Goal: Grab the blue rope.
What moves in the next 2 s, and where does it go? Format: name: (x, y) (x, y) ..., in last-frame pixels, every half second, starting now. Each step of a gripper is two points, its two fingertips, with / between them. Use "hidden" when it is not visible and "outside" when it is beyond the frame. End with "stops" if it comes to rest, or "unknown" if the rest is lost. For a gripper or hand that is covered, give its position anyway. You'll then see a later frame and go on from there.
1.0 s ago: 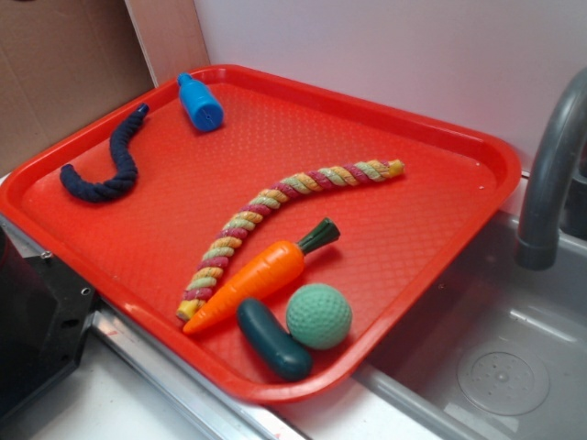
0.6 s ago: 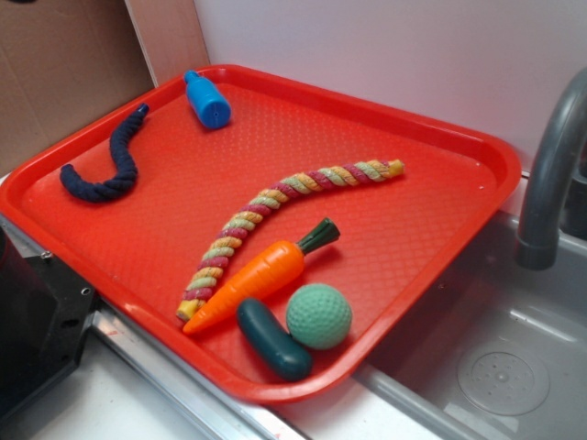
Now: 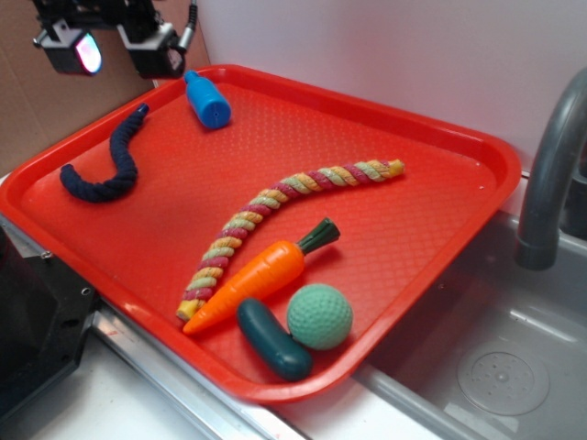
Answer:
dark blue rope: (123, 165) (123, 165) (123, 165) (130, 167) (73, 131)
robot's right gripper: (97, 70)/(163, 72) (80, 140)/(145, 129) (100, 159)/(160, 146) (121, 164)/(165, 156) (92, 132)/(117, 134)

